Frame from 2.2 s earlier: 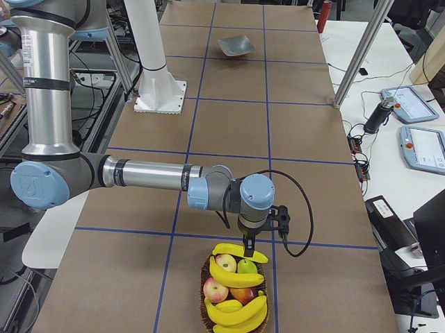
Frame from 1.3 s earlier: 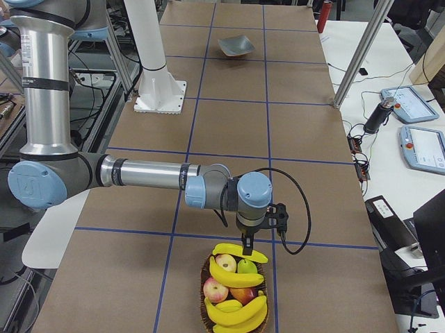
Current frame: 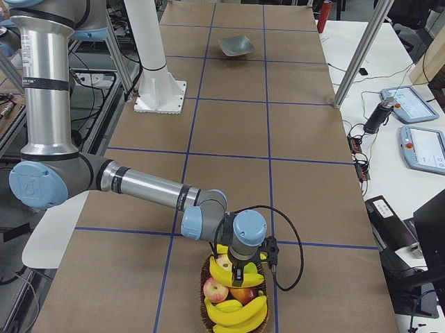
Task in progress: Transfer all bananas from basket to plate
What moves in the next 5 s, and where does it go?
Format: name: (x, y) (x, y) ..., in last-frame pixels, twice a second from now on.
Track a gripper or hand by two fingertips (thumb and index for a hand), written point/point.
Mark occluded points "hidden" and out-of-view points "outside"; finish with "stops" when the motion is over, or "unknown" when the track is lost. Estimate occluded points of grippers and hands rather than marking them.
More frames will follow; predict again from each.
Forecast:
yellow banana: (234, 277) (233, 278) (233, 278) (233, 277) (234, 277) (243, 269) (269, 221) (296, 173) (285, 123) (268, 91) (258, 76)
robot's left gripper: outside/(260, 2) outside/(260, 2) outside/(261, 2) outside/(261, 2) outside/(261, 2) outside/(259, 4) outside/(262, 3) outside/(266, 5) (275, 6)/(275, 10) (275, 25)/(277, 26) (270, 36)/(276, 33)
robot's right gripper: (237, 249)/(236, 276) (231, 259)/(229, 286) (226, 264)/(224, 290) (225, 270)/(224, 284) (229, 268)/(228, 282) (235, 275)/(235, 290) (269, 245)/(270, 259) (295, 176)/(296, 187) (278, 119)/(278, 127) (259, 88)/(258, 96) (246, 70)/(245, 78)

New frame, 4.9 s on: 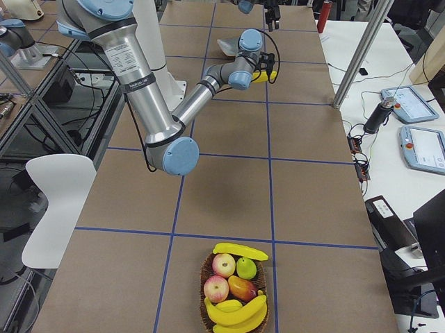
yellow banana: (259, 77) (254, 71) (249, 64) (246, 61) (245, 61) (244, 60) (244, 60) (244, 60) (244, 59) (245, 52) (245, 42)
human hand: outside outside outside outside outside outside outside outside (69, 218)/(76, 221) (77, 218)/(75, 227) (78, 217)/(77, 228)
robot's left gripper: (271, 33)/(277, 31) (262, 50)/(268, 45) (258, 53)/(264, 48) (252, 58)/(259, 53) (249, 61)/(255, 56) (247, 63)/(252, 59) (248, 64)/(251, 61) (248, 64)/(251, 62) (248, 64)/(251, 62) (252, 62)/(255, 61) (258, 43)/(261, 43)
robot's right gripper: (248, 73)/(247, 81) (240, 60)/(239, 68) (236, 59)/(235, 67) (235, 59)/(234, 67) (234, 59)/(233, 67) (233, 58)/(233, 67) (232, 59)/(232, 67) (232, 59)/(232, 67) (234, 53)/(233, 70) (244, 52)/(242, 70) (259, 67)/(256, 86)

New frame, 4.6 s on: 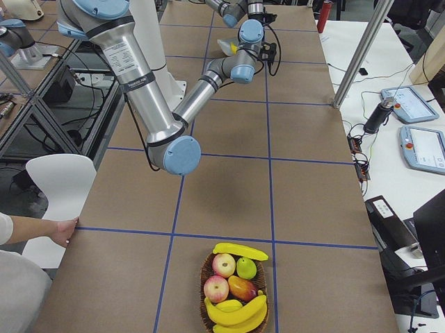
yellow banana: (245, 51) (245, 40) (241, 36) (237, 40) (238, 45) stops
robot's left gripper: (254, 57)/(258, 56) (257, 41)/(259, 41) (248, 40)/(250, 41) (243, 43)/(245, 44) (242, 41)/(245, 44) (247, 36)/(251, 38) (258, 28)/(259, 32) (261, 27)/(262, 31) (260, 29)/(261, 33) (259, 34)/(260, 39) (260, 34)/(261, 39)
robot's right gripper: (249, 55)/(246, 73) (261, 71)/(259, 90) (266, 83)/(264, 101) (267, 87)/(265, 105) (269, 91)/(267, 109) (279, 112)/(279, 130) (282, 153)/(286, 172) (278, 201)/(287, 223) (265, 255)/(279, 281) (250, 289)/(264, 317) (240, 298)/(253, 326)

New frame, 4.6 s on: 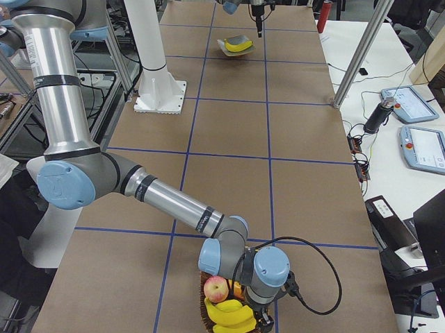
yellow banana: (235, 314) (235, 314) (235, 314) (239, 305) (258, 257) (277, 210) (292, 163) (281, 119) (269, 87) (257, 71) (253, 65)
robot's left gripper: (260, 34)/(260, 39) (260, 34)/(261, 39) (260, 34)/(261, 39) (260, 34)/(261, 39) (260, 35)/(261, 39) (261, 35)/(261, 39) (263, 35)/(264, 40) (264, 40)/(267, 42) (259, 45)/(263, 44) (248, 49)/(250, 47) (238, 56)/(238, 54)
robot's right gripper: (246, 293)/(260, 322) (238, 298)/(251, 326) (237, 299)/(249, 326) (241, 307)/(247, 319) (259, 302)/(265, 315) (287, 244)/(292, 257) (297, 169)/(297, 179) (286, 117)/(285, 125) (267, 84)/(266, 91) (255, 70)/(255, 77) (252, 66)/(252, 73)

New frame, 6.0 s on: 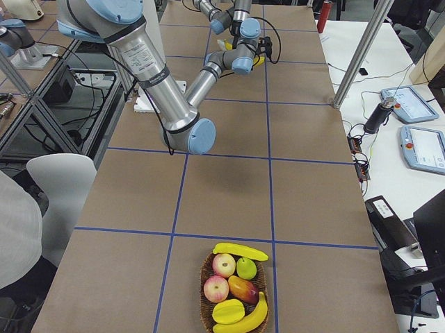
yellow banana: (249, 60) (248, 60) (248, 60) (248, 60) (249, 60) (249, 51) (249, 43) (244, 45) (240, 45) (238, 45) (236, 45)
human hand: outside outside (43, 289)/(42, 301) (34, 305)/(31, 314) (24, 321)/(20, 328) outside outside outside outside outside outside
robot's left gripper: (234, 63)/(234, 61) (235, 65)/(234, 63) (234, 65)/(234, 65) (234, 66)/(234, 65) (235, 65)/(235, 65) (241, 56)/(242, 56) (244, 45)/(246, 45) (236, 49)/(239, 51) (230, 47)/(233, 49) (231, 44)/(235, 48) (236, 38)/(240, 42)
robot's right gripper: (247, 61)/(248, 69) (246, 62)/(247, 69) (246, 61)/(247, 68) (245, 57)/(247, 71) (249, 54)/(251, 71) (260, 59)/(260, 77) (265, 68)/(264, 86) (266, 73)/(265, 91) (266, 75)/(265, 92) (267, 76)/(266, 94) (276, 97)/(277, 115)

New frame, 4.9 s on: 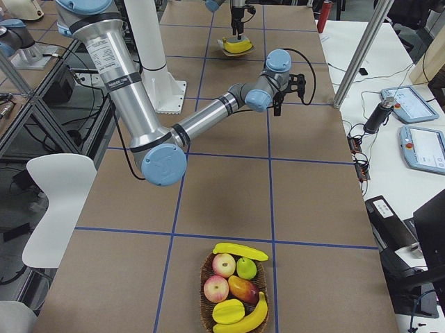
robot's left gripper: (234, 39)/(239, 43) (244, 32)/(246, 38) (248, 32)/(250, 39) (246, 36)/(247, 43) (246, 38)/(247, 45) (246, 39)/(247, 45) (246, 39)/(247, 45) (246, 39)/(247, 46) (246, 39)/(246, 46) stops
robot's right gripper: (275, 90)/(275, 108) (279, 131)/(284, 149) (264, 184)/(273, 203) (250, 219)/(265, 236) (238, 223)/(254, 238) (231, 232)/(247, 246) (226, 238)/(242, 253) (223, 238)/(238, 252) (216, 237)/(231, 251) (212, 240)/(226, 253) (212, 242)/(224, 253)

